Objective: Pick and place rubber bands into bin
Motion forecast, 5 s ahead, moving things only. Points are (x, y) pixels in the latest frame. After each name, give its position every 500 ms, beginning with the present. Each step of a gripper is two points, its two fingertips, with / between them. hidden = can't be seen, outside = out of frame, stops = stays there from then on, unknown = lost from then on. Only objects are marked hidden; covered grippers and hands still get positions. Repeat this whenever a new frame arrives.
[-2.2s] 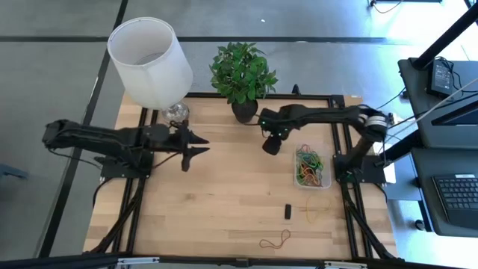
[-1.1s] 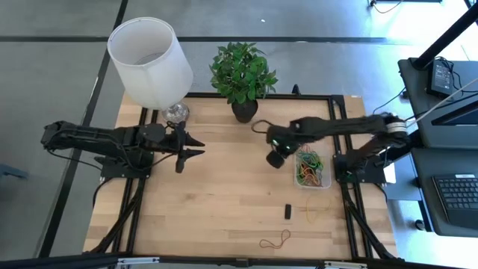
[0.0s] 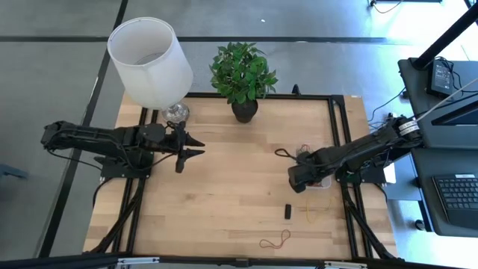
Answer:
robot's left gripper: (205, 146)/(205, 152) (205, 146)/(205, 152) (205, 144)/(205, 150) (205, 145)/(205, 150) (205, 151)/(204, 157) (203, 161)/(202, 168) (203, 158)/(201, 164) (200, 150)/(199, 157) (200, 148)/(200, 155) (200, 143)/(200, 149) (200, 140)/(200, 146)
robot's right gripper: (309, 181)/(310, 181) (309, 179)/(317, 175) (311, 183)/(313, 182) (312, 215)/(312, 215) (295, 215)/(298, 214) (281, 216)/(292, 215) (287, 218)/(288, 218) (283, 190)/(283, 190) (298, 172)/(298, 172) (308, 174)/(309, 174) (306, 176)/(311, 171)

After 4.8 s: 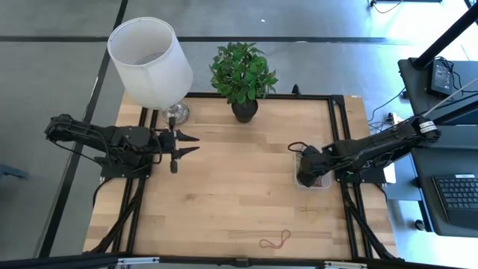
robot's left gripper: (200, 141)/(200, 148) (200, 140)/(200, 146) (200, 140)/(200, 146) (198, 143)/(199, 150) (196, 151)/(196, 157) (196, 152)/(196, 158) stops
robot's right gripper: (307, 175)/(310, 172) (306, 173)/(311, 169) (298, 175)/(298, 175) (279, 199)/(279, 199) (274, 235)/(274, 233) (272, 246)/(272, 243) (264, 244)/(265, 235) (263, 247)/(263, 236) (265, 252)/(265, 242) (265, 248)/(265, 248) (257, 246)/(257, 246)

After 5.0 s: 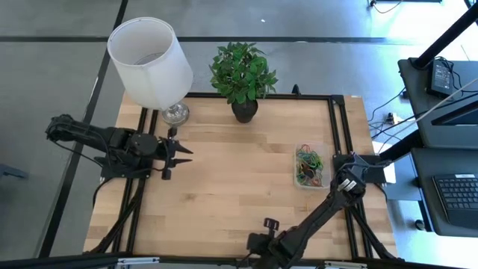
red rubber band: hidden hidden hidden hidden hidden hidden hidden (307, 176) (309, 161) (310, 154) (308, 155)
robot's right gripper: (257, 246)/(257, 246) (257, 225)/(257, 225) (266, 196)/(266, 196) (274, 185)/(274, 185) (278, 183)/(278, 183) (279, 182)/(279, 182) (285, 180)/(285, 180) (306, 167)/(306, 167) (316, 154)/(316, 154) (316, 151)/(316, 151) (317, 150)/(317, 150)

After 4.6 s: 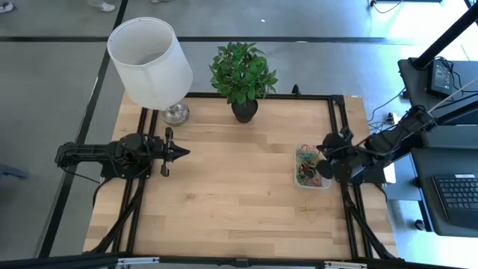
red rubber band: (310, 153) (308, 156) (306, 158) (306, 161) stops
robot's right gripper: (317, 149)/(317, 149) (314, 152)/(314, 152) (314, 156)/(318, 154) (312, 172)/(316, 169) (314, 205)/(315, 203) (321, 218)/(321, 217) (313, 215)/(312, 214) (310, 222)/(307, 215) (317, 231)/(305, 220) (317, 225)/(305, 216) (313, 221)/(309, 217)

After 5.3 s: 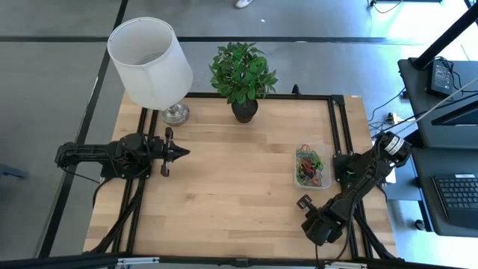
yellow rubber band: (317, 208) hidden (308, 172) (310, 167) (313, 158) (309, 161) (308, 162) (307, 164) hidden (308, 165) (308, 165)
robot's right gripper: (311, 219)/(311, 218) (304, 220)/(304, 220) (302, 190)/(302, 190) (318, 146)/(318, 146) (316, 148)/(316, 148) (311, 158)/(312, 157) (312, 156)/(317, 153) (304, 154)/(306, 152) (288, 162)/(288, 162) (295, 161)/(295, 161) (304, 150)/(304, 150)

